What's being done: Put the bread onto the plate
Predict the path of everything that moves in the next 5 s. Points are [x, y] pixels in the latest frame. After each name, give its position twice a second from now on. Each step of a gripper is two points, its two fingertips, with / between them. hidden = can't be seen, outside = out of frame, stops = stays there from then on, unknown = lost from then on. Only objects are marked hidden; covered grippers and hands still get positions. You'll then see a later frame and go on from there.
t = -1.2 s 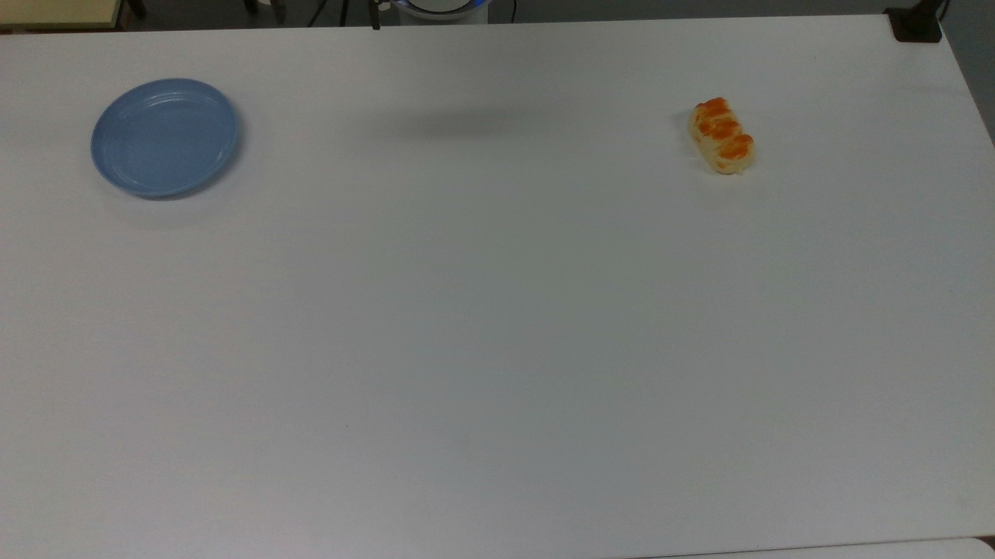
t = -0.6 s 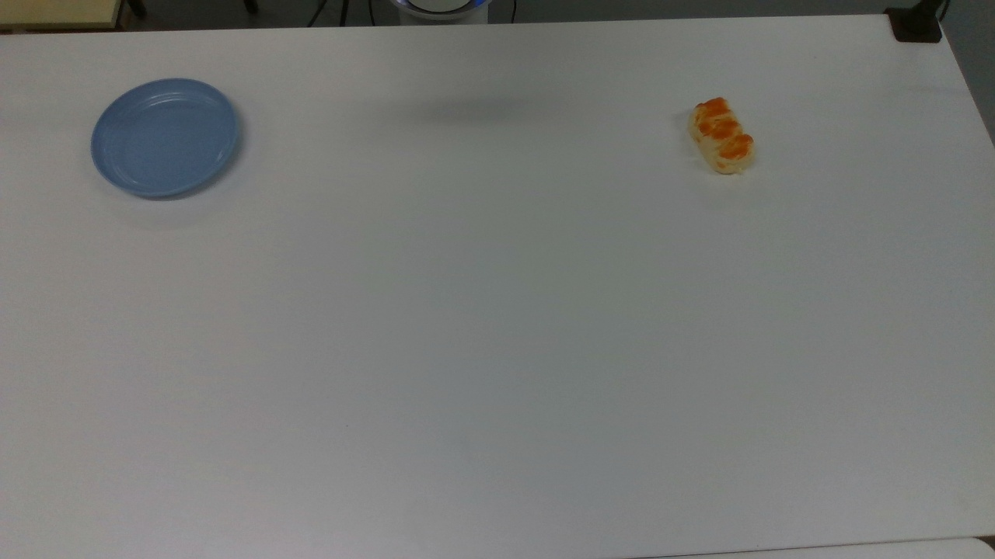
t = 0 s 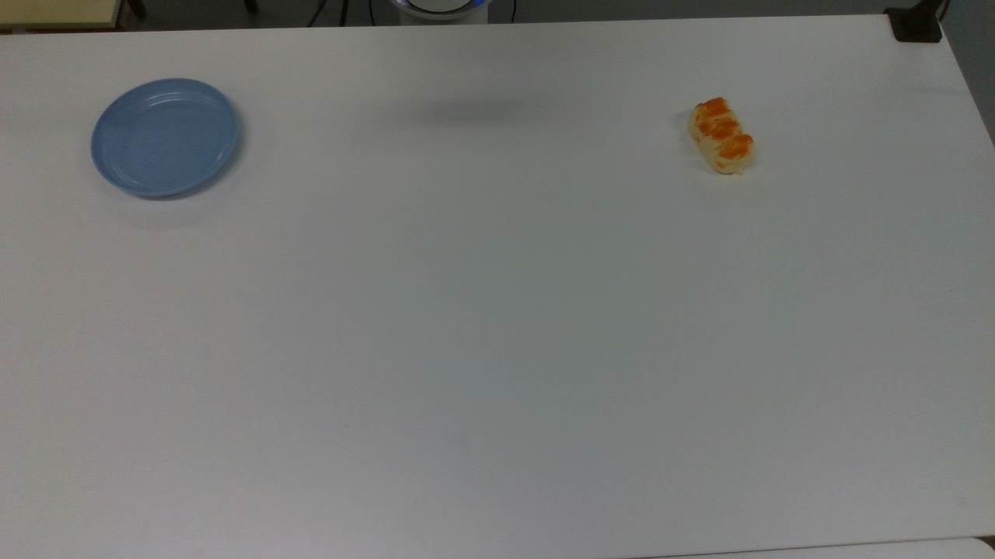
golden bread roll: [721, 137] [721, 137] [721, 137] [721, 137] [721, 137] [721, 137] [721, 137] [729, 133] [742, 128] [739, 132] [682, 133]
black robot gripper: outside outside outside outside [431, 37]/[520, 21] [589, 89]/[660, 62] [667, 129]/[727, 100] [693, 143]/[750, 115] [714, 140]/[761, 115] [720, 140]/[754, 122] [662, 139]/[698, 124]

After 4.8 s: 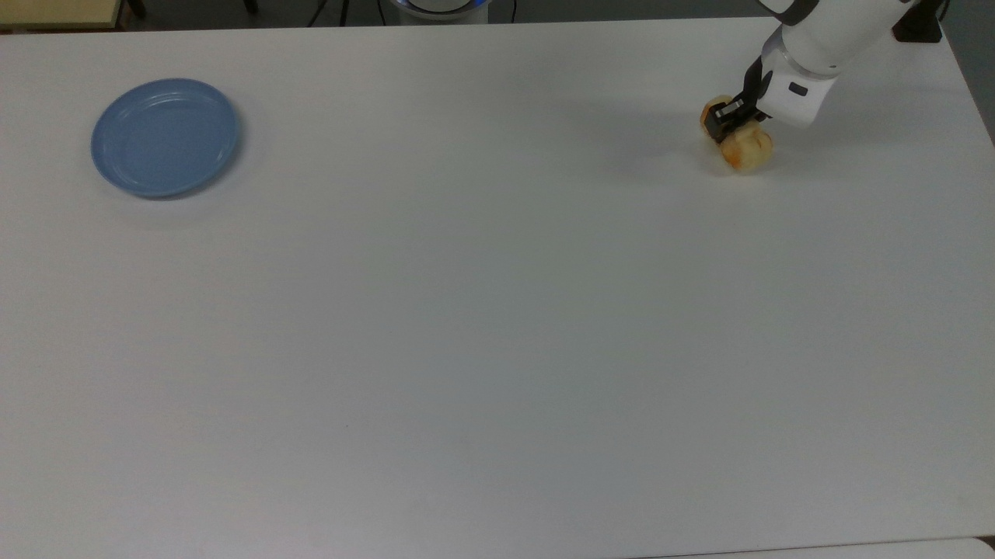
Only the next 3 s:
golden bread roll: [737, 134] [573, 133] [331, 139] [178, 132] [165, 141] stops
black robot gripper: [718, 141]/[752, 124] [551, 135]/[590, 125] [309, 133]/[350, 127] [155, 126]/[198, 124] [142, 136]/[185, 135] [113, 131]/[184, 125] [142, 87]/[230, 97]

